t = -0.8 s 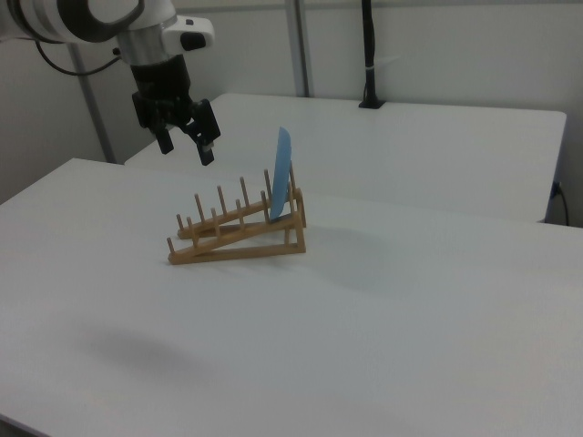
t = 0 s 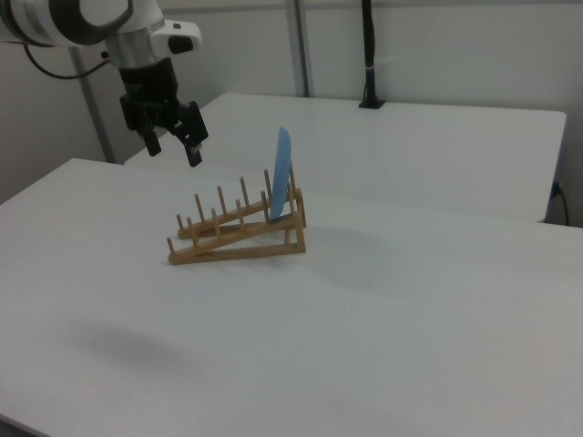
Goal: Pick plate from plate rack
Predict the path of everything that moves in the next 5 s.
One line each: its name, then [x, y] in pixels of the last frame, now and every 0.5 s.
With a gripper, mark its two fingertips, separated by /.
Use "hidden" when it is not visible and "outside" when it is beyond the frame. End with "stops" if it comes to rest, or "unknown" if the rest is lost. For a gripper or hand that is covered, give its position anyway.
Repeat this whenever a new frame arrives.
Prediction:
blue plate: [281, 173] [281, 173] [281, 173] [281, 173] [281, 173] [281, 173] [280, 173] [280, 173] [279, 172] [272, 153] [265, 135]
wooden plate rack: [242, 224] [242, 224] [242, 224] [242, 224] [242, 224] [242, 224] [242, 224] [242, 224] [242, 224] [234, 225] [225, 226]
gripper: [196, 164]/[159, 155] [196, 164]/[159, 155] [196, 164]/[159, 155] [199, 164]/[157, 157] [215, 162]/[167, 165] [256, 130]/[212, 141] [288, 125]/[250, 122] [297, 150]/[272, 144] [288, 156]/[276, 153] [281, 153]/[277, 152] [279, 137]/[277, 136]

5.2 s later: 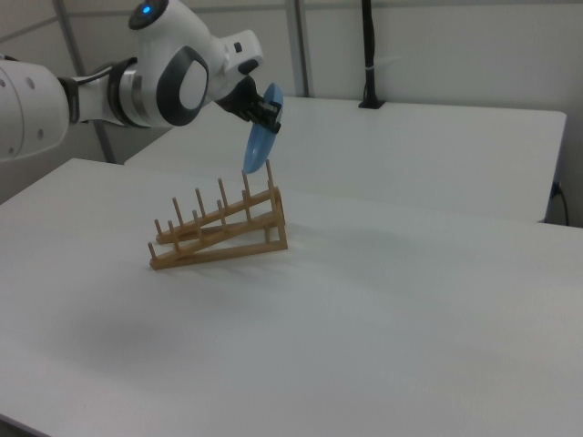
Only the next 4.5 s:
blue plate: [262, 128] [238, 145] [225, 196] [218, 263] [243, 318] [249, 328] [254, 339] [258, 347] stops
gripper: [278, 129]/[275, 128] [260, 133]/[258, 132] [249, 183]/[245, 182] [257, 254]/[253, 253] [286, 309]/[282, 308] [301, 337]/[297, 337] [325, 358]/[294, 354] [338, 321]/[289, 316] [288, 239]/[238, 230] [220, 190]/[180, 177]

